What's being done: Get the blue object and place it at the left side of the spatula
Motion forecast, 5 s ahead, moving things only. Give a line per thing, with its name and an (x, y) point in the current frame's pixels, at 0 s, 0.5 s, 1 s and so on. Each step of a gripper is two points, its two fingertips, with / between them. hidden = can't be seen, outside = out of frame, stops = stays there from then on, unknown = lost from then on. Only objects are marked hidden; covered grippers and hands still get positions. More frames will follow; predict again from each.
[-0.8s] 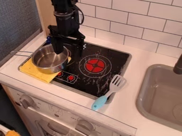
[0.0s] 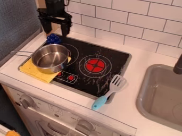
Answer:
blue toy berry cluster: (53, 40) (53, 40) (52, 39) (57, 37) (67, 34) (73, 32) (73, 32) (73, 32) (72, 32) (73, 33) (90, 31)
black robot gripper: (48, 33)/(65, 37) (38, 39)/(54, 40) (38, 42)/(55, 43) (42, 45)/(54, 45) (51, 41)/(56, 41) (61, 35)/(65, 35) (60, 31)/(71, 32) (65, 30)/(79, 32) (64, 33)/(79, 36) (66, 35)/(79, 38) (83, 33)/(97, 37)

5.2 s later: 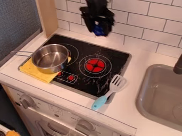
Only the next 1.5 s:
blue toy berry cluster: (99, 30) (96, 64) (93, 79) (94, 83)
black robot gripper: (91, 32)/(106, 36) (89, 65)/(104, 71) (85, 81)/(100, 88) (86, 85)/(101, 92)

